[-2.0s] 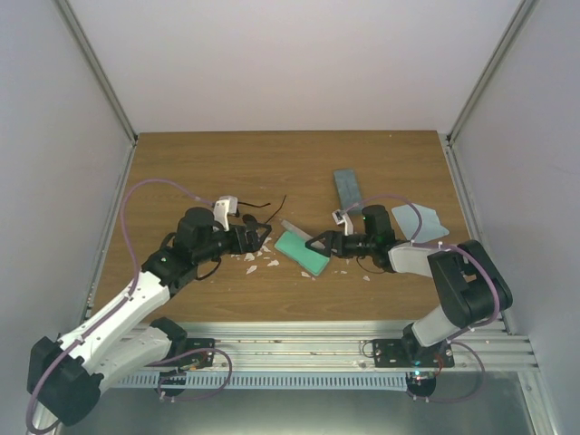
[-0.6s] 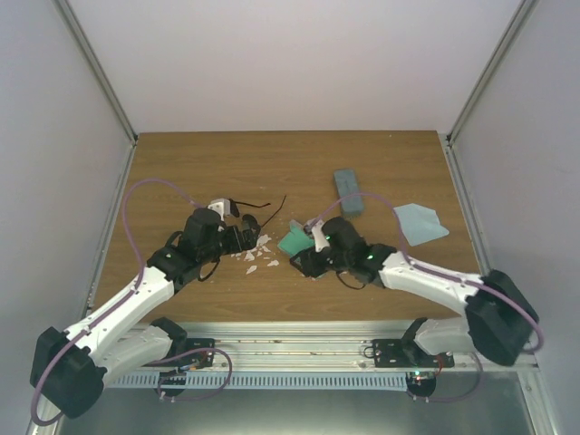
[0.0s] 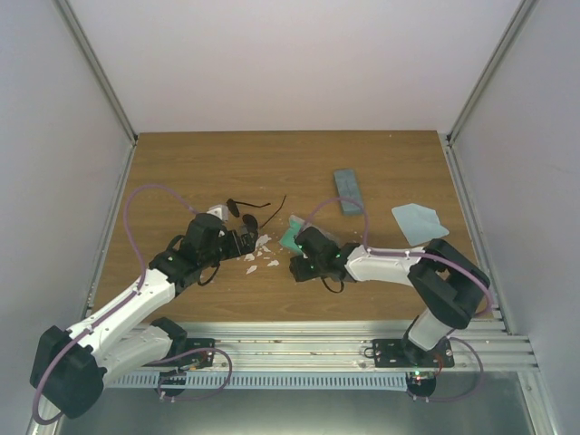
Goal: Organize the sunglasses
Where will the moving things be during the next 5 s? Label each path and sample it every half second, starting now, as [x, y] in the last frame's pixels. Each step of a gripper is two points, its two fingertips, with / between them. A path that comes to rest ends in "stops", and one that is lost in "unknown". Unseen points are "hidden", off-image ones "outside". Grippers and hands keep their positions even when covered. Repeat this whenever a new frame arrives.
green-lined glasses case: [309, 242] [312, 228] stops
light blue cleaning cloth: [420, 224] [420, 224] [420, 224] [420, 224] [420, 224] [420, 224] [409, 228] [372, 251] [354, 260] [336, 268] [320, 276]
robot's left gripper: [228, 240]/[256, 232] [228, 241]/[256, 232] [228, 241]/[256, 233] [229, 243]/[257, 235] [232, 247]/[259, 241] [236, 249]/[263, 245] [237, 250]/[264, 247] [245, 252]/[270, 249] [250, 254]/[275, 249] [250, 255]/[275, 251] [247, 258]/[272, 254]
robot's right gripper: [291, 268]/[307, 264] [296, 251]/[315, 248] [301, 249]/[319, 246] [377, 229]/[396, 235] [410, 237]/[423, 245] [412, 236]/[418, 241] [405, 241]/[405, 241] [351, 260]/[351, 260] [309, 279]/[312, 279] [315, 269]/[326, 269] [300, 264]/[311, 263]

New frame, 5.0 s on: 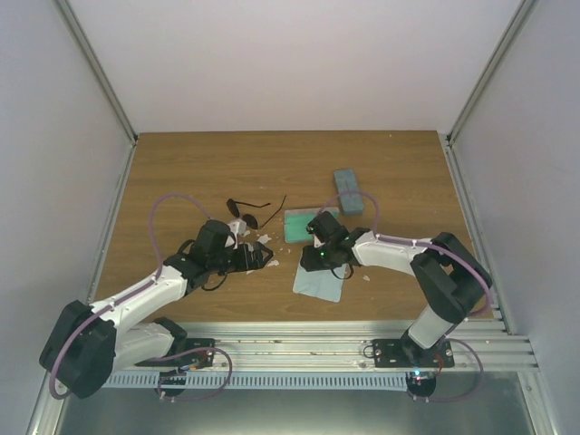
robot's left gripper: [247, 258]/[272, 253] [251, 262]/[276, 258] [269, 247]/[286, 247] [281, 249]/[293, 249] [288, 249]/[296, 249] [291, 249]/[295, 249] [294, 250]/[294, 250] [293, 249]/[294, 249] [292, 261]/[292, 261] [290, 263]/[291, 263] [292, 271]/[302, 273]
robot's right gripper: [301, 264]/[312, 263] [296, 260]/[308, 258] [329, 251]/[339, 251] [328, 253]/[335, 253] [325, 251]/[330, 251] [327, 251]/[328, 251] [327, 252]/[327, 252] [327, 252]/[327, 252] [327, 262]/[327, 262] [328, 264]/[328, 264] [326, 267]/[326, 267]

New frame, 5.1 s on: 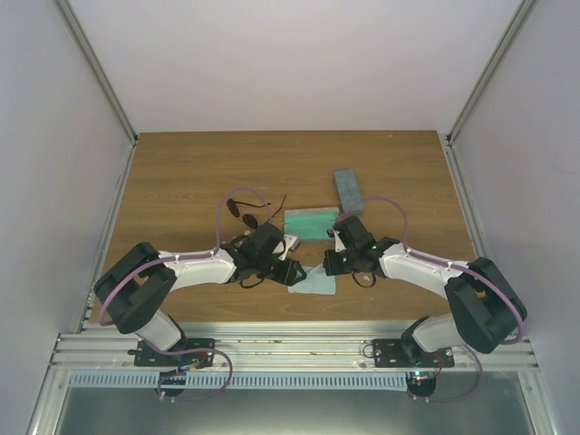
robot's left gripper: [294, 272]/[305, 276] [293, 268]/[304, 274] [295, 271]/[299, 273] [298, 261]/[298, 261] [294, 261]/[294, 262] [295, 265]/[295, 266] [293, 270]/[294, 270] [294, 277]/[303, 281] [297, 281]/[303, 284] [300, 275]/[302, 275] [294, 278]/[296, 279]
robot's right gripper: [325, 265]/[325, 265] [325, 259]/[325, 259] [326, 257]/[326, 257] [326, 255]/[326, 255] [329, 259]/[329, 259] [329, 266]/[329, 266] [329, 271]/[329, 271] [321, 280]/[329, 280] [323, 280]/[331, 280] [320, 283]/[324, 282] [336, 286]/[343, 286]

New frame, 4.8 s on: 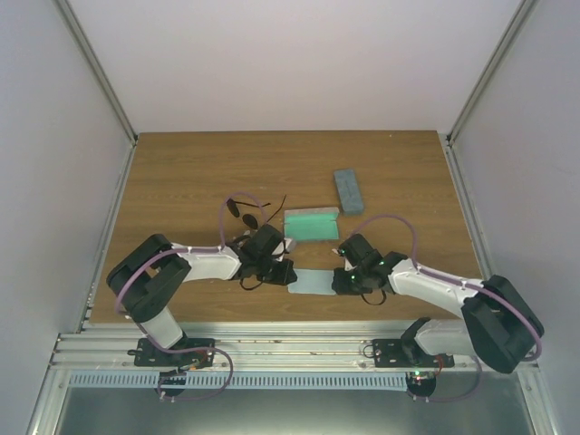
light blue cleaning cloth: [312, 282] [312, 282] [312, 281] [313, 280] [313, 280] [313, 279] [312, 279] [312, 278] [311, 272] [309, 248] [309, 232]
robot's left gripper: [294, 279]/[296, 279] [301, 268]/[303, 268] [293, 267]/[295, 267] [284, 264]/[294, 264] [282, 277]/[294, 276] [286, 281]/[296, 280] [290, 280]/[297, 279] [293, 279]/[294, 279] [294, 272]/[294, 272] [295, 246]/[296, 246] [293, 226]/[293, 226]
robot's right gripper: [333, 287]/[338, 287] [321, 273]/[326, 273] [317, 271]/[322, 271] [339, 271]/[350, 271] [331, 279]/[340, 278] [328, 278]/[331, 278] [328, 277]/[328, 277] [327, 277]/[327, 277] [331, 272]/[331, 272] [327, 241]/[327, 241] [329, 229]/[329, 229]

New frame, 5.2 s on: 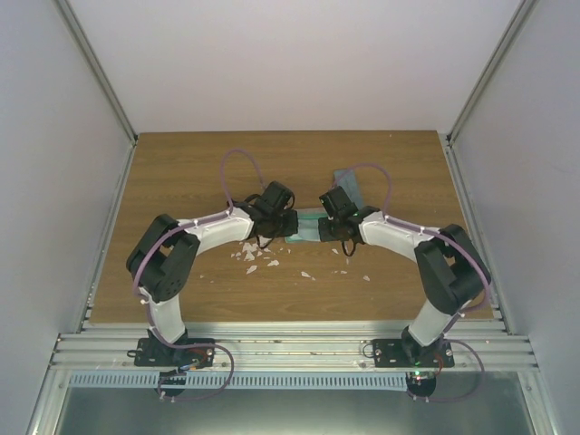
dark sunglasses: [254, 212] [254, 212] [254, 212] [254, 212] [254, 212] [254, 212] [254, 212] [254, 212] [253, 213] [251, 216] [246, 225]
robot's left gripper: [293, 227]/[294, 227] [294, 230]/[294, 230] [289, 231]/[295, 230] [298, 223]/[301, 223] [298, 231]/[300, 230] [296, 230]/[298, 230] [286, 229]/[297, 227] [242, 221]/[258, 214] [231, 216]/[245, 209] [233, 222]/[241, 218] [233, 225]/[234, 225]
robot's right gripper: [329, 229]/[329, 229] [329, 228]/[329, 228] [328, 228]/[333, 227] [324, 224]/[327, 224] [318, 227]/[320, 227] [326, 224]/[328, 224] [333, 220]/[336, 220] [334, 220]/[342, 221] [336, 229]/[344, 229] stops

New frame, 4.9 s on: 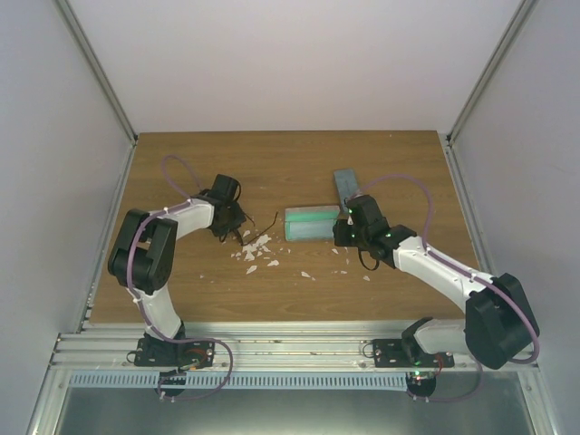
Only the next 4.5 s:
dark sunglasses: [246, 226] [250, 220] [274, 215] [282, 215] [282, 217] [283, 217] [285, 209] [289, 199] [292, 188] [311, 190]
robot's left gripper: [234, 224]/[235, 223] [244, 214]/[245, 213] [287, 202]/[288, 203] [297, 206]/[297, 207] [297, 207]/[298, 208] [298, 208]/[298, 210] [285, 200]/[290, 207] [264, 202]/[268, 206] [284, 207]/[284, 210] [281, 195]/[286, 200]
robot's right gripper: [335, 229]/[343, 229] [327, 225]/[335, 225] [300, 217]/[308, 214] [293, 220]/[296, 217] [293, 218]/[294, 216] [291, 218]/[292, 218] [300, 211]/[300, 211] [308, 184]/[308, 184] [298, 193]/[298, 193] [307, 193]/[307, 193]

